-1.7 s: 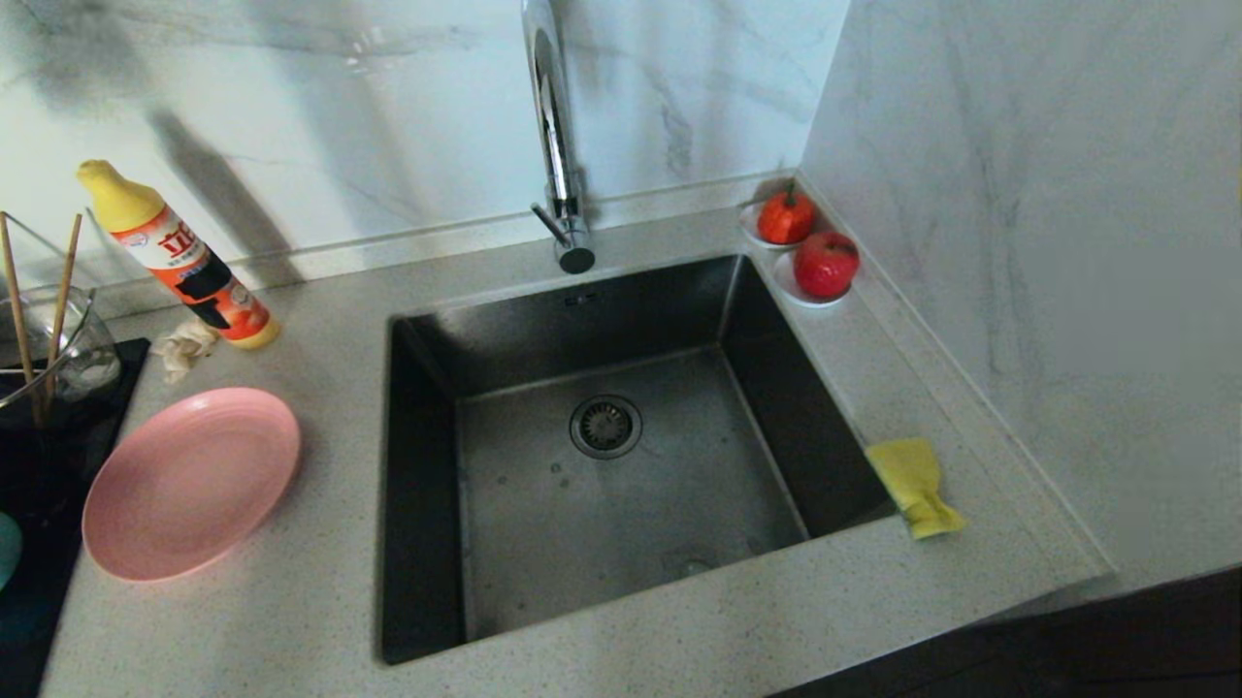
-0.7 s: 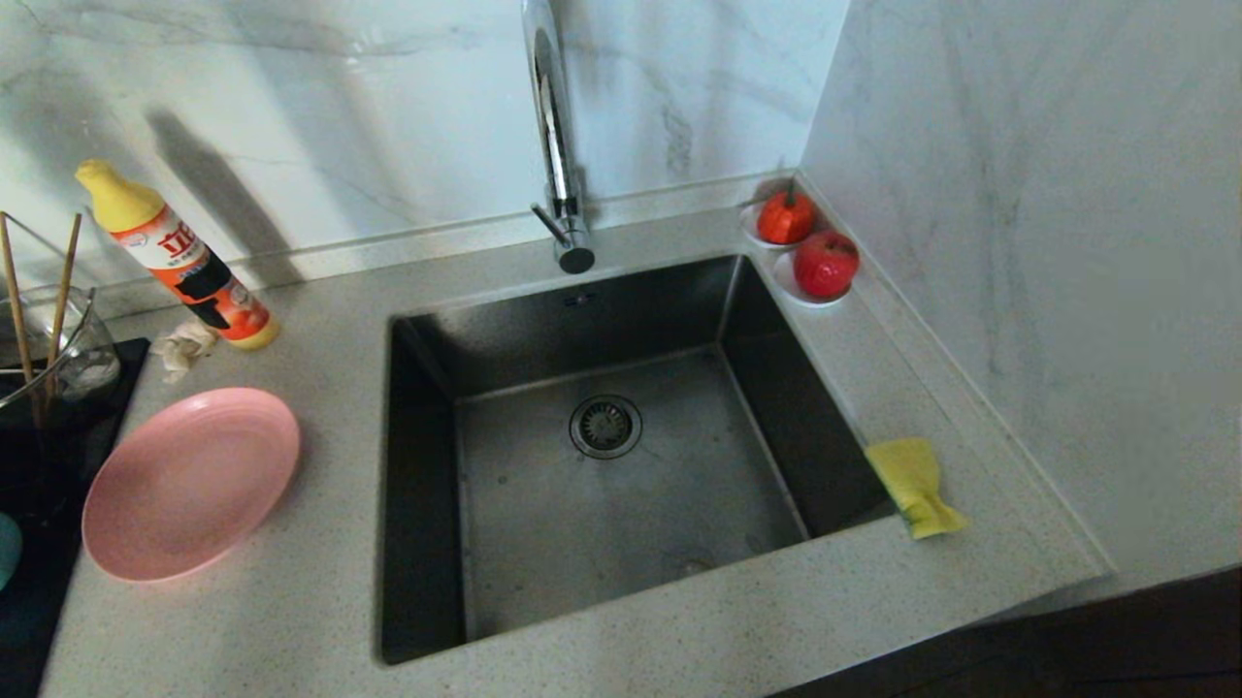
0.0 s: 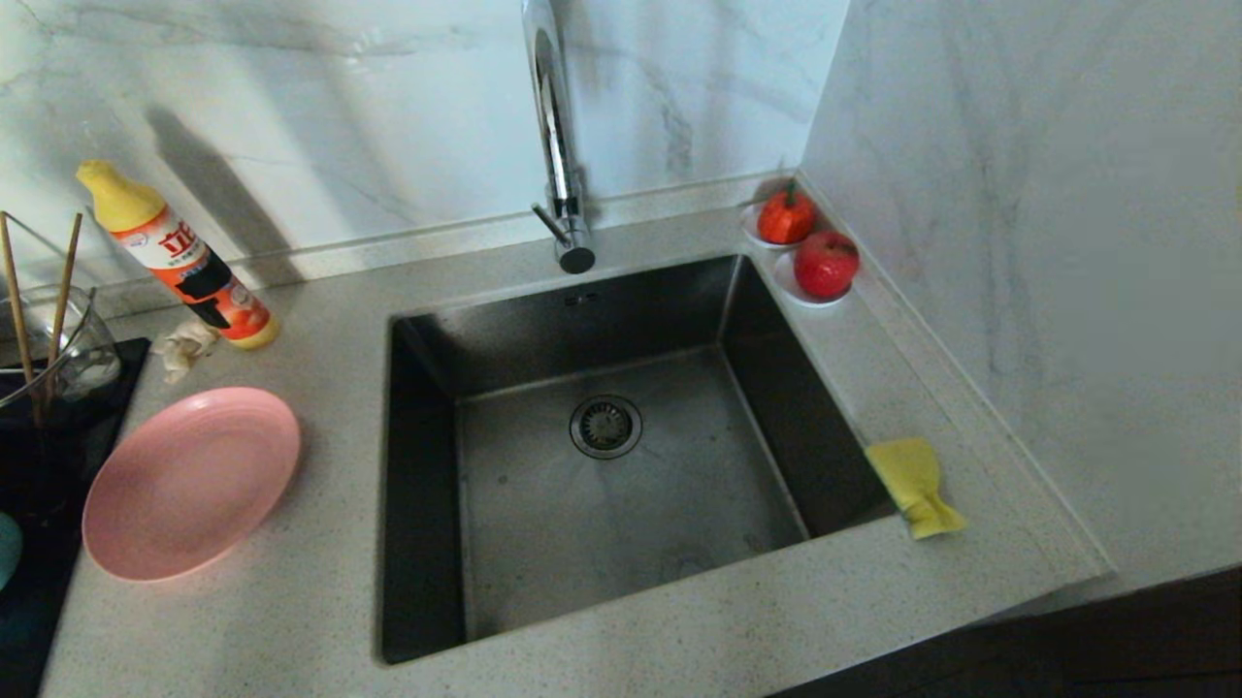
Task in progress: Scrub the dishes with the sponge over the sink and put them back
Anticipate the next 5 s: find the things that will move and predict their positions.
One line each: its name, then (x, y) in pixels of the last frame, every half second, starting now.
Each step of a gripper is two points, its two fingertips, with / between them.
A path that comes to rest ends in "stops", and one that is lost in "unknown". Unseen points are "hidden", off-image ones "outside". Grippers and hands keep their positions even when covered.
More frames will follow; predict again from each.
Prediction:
blue bowl: (0, 562) (0, 562) (0, 562) (0, 562) (0, 562) (0, 561) hidden hidden hidden (45, 510) (92, 480)
robot's left gripper: outside outside/(0, 520) outside/(10, 518) outside/(19, 519) outside/(28, 523) outside/(18, 540) outside outside outside (58, 490)/(59, 489) (167, 451)/(169, 450)

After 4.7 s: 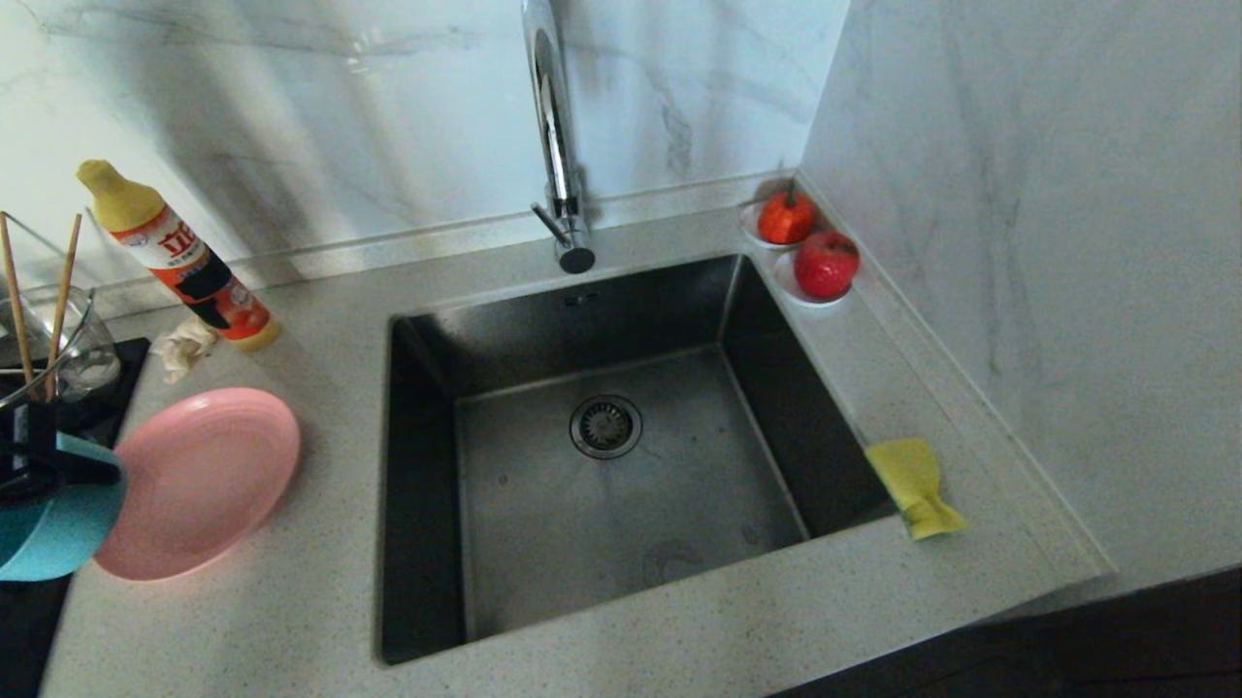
blue bowl: (45, 510) (134, 454) (182, 413) (189, 403) (181, 410) stops
pink plate: (192, 483) (192, 483) (193, 458) (195, 447) stops
robot's left gripper: (115, 475)/(117, 474) (202, 428)/(204, 427) (245, 384)/(247, 384) (259, 381)/(261, 381) (239, 401)/(240, 401) (238, 410)/(241, 410) (204, 407)/(268, 403) (161, 360)/(255, 348) (114, 256)/(179, 247) (48, 207)/(50, 207) outside

